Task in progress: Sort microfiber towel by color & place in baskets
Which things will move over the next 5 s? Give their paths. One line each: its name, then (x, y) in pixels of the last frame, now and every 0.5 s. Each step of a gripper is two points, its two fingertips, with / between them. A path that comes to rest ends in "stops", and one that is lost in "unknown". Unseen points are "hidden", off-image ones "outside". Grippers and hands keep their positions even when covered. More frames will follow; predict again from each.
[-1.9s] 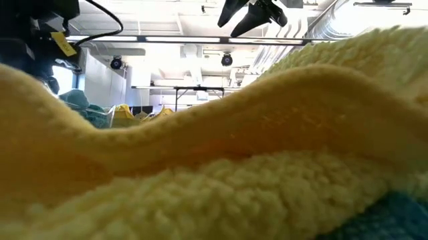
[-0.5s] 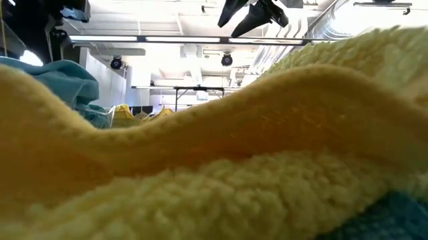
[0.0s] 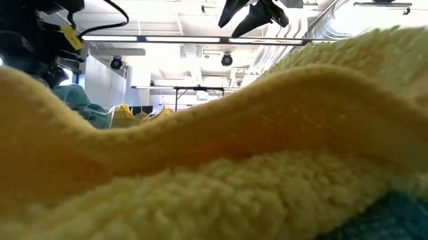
yellow microfiber towel: (221, 147) (221, 147) (221, 147) (221, 147) (221, 147) (221, 147) (221, 147) (221, 147) (221, 146) (233, 144) (317, 70)
teal microfiber towel: (53, 101) (60, 93) (59, 91) (59, 111) (55, 108) (49, 100) stops
robot's left gripper: (50, 115)/(37, 113) (53, 87)/(48, 81) (77, 64)/(80, 54) (54, 121)/(59, 123) (46, 118)/(57, 116) (60, 76)/(72, 69) (121, 40)/(128, 22) (170, 39)/(172, 23) (178, 47)/(183, 30) (177, 44)/(186, 27) (195, 42)/(208, 29)
robot's right gripper: (223, 28)/(235, 38) (230, 35)/(242, 43) (250, 47)/(259, 52) (265, 43)/(272, 48) (268, 38)/(274, 43) (276, 60)/(283, 63) (351, 85)/(346, 94) (350, 84)/(319, 91) (364, 170)/(318, 169) (363, 123)/(360, 123) (320, 7)/(320, 7)

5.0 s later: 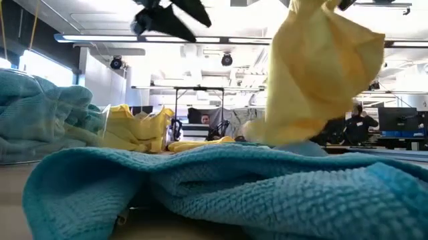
yellow microfiber towel: (317, 70) (314, 74) (285, 81) (263, 84) (267, 86) (266, 67) (238, 65) (172, 73) (160, 91) (148, 108) (139, 123)
robot's left gripper: (195, 42)/(208, 29) (220, 11)/(231, 1) (219, 21)/(229, 12) (219, 33)/(230, 27) (259, 39)/(269, 31) (258, 52)/(270, 49) (237, 36)/(237, 35) (169, 50)/(169, 50) (150, 90)/(150, 90) (143, 134)/(143, 134) (144, 138)/(149, 138)
robot's right gripper: (320, 7)/(320, 7) (309, 26)/(309, 26) (275, 35)/(275, 35) (256, 48)/(256, 48) (264, 42)/(264, 42) (258, 6)/(258, 6) (271, 29)/(271, 30) (272, 28)/(273, 34) (276, 52)/(278, 57) (276, 57)/(279, 62) (276, 57)/(279, 62)

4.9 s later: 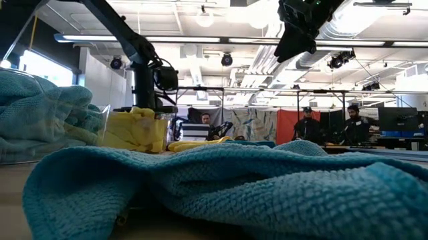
teal microfiber towel: (247, 146) (247, 146) (247, 146) (247, 146) (247, 146) (247, 146) (247, 146) (247, 146) (246, 147) (242, 121) (231, 50)
robot's left gripper: (144, 141)/(148, 141) (146, 124)/(153, 123) (143, 95)/(151, 93) (130, 129)/(139, 128) (133, 123)/(142, 121) (130, 90)/(138, 87) (146, 68)/(154, 64) (129, 59)/(134, 52) (111, 56)/(110, 50) (137, 41)/(133, 35) outside
robot's right gripper: (276, 57)/(279, 62) (276, 57)/(279, 62) (276, 57)/(279, 62) (275, 56)/(278, 61) (275, 56)/(278, 61) (272, 70)/(276, 74) (269, 90)/(267, 93) (257, 124)/(253, 126) (231, 165)/(238, 164) (235, 110)/(236, 111) (223, 19)/(223, 20)

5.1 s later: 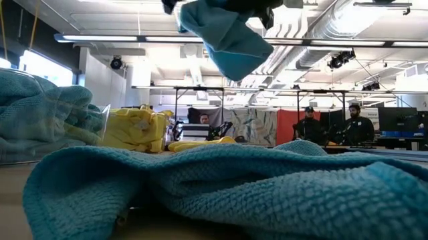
teal microfiber towel: (229, 36) (246, 17) (249, 19) (167, 30) (86, 41) (78, 60) (71, 78) (64, 97) (61, 94) (58, 92) (57, 91)
teal microfiber towel: (47, 99) (47, 99) (47, 99) (47, 99) (47, 99) (48, 102) (49, 105) stops
clear plastic basket: (49, 124) (49, 124) (49, 124) (49, 124) (49, 124) (52, 124) (55, 125) stops
robot's left gripper: outside (224, 15)/(228, 7) (228, 20)/(229, 19) (164, 20)/(164, 19) (79, 24)/(79, 24) (16, 78)/(16, 78) (36, 105)/(37, 106) (51, 117)/(51, 117) (43, 131)/(45, 131) (43, 115)/(51, 117) (63, 91)/(73, 90)
robot's right gripper: (223, 18)/(223, 18) outside outside (251, 10)/(253, 24) (254, 17)/(257, 31) (255, 18)/(258, 32) (254, 20)/(258, 33) (254, 20)/(258, 33) (254, 22)/(259, 35) (255, 27)/(260, 40) (251, 47)/(258, 57)

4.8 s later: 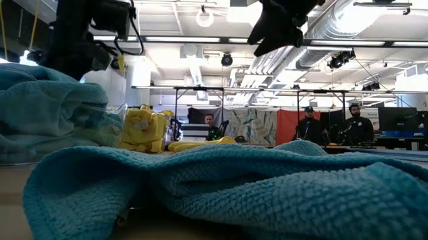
robot's left gripper: (55, 98)/(65, 98) (61, 89)/(71, 89) (61, 89)/(71, 88) (57, 121)/(68, 121) (49, 119)/(61, 119) (58, 86)/(70, 87) (101, 68)/(107, 62) (137, 51)/(135, 44) (150, 48)/(145, 41) (146, 52)/(141, 46) (153, 47)/(152, 40)
robot's right gripper: (251, 45)/(257, 55) (252, 46)/(258, 56) (252, 46)/(258, 57) (252, 46)/(258, 57) (251, 45)/(257, 56) (251, 45)/(257, 56) (255, 49)/(263, 60) (249, 43)/(257, 56) (236, 44)/(248, 54) (212, 87)/(229, 92) (203, 130)/(219, 130)

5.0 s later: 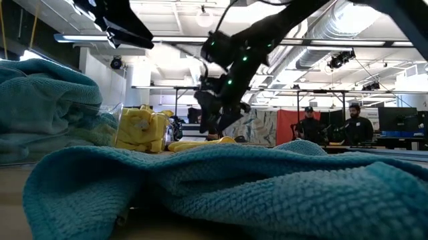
yellow microfiber towel: (203, 145) (202, 145) (214, 133) (243, 115) (242, 92) (226, 81) (225, 82) (228, 84) (224, 73) (227, 69) (192, 65)
robot's left gripper: (153, 47)/(152, 40) (155, 46)/(157, 38) (156, 46)/(159, 39) (155, 48)/(159, 42) (195, 35)/(199, 31) (236, 34)/(240, 29) (235, 42)/(238, 37) (230, 42)/(233, 39) (221, 57)/(224, 55) (226, 51)/(229, 49) (210, 46)/(210, 46)
robot's right gripper: (203, 130)/(219, 130) (209, 158)/(222, 154) (227, 133)/(228, 133) (258, 86)/(259, 86) (253, 60)/(253, 60) (233, 43)/(233, 43) (233, 43)/(233, 43) (233, 42)/(233, 42) (226, 25)/(226, 25) (227, 25)/(227, 25) (235, 38)/(237, 44)

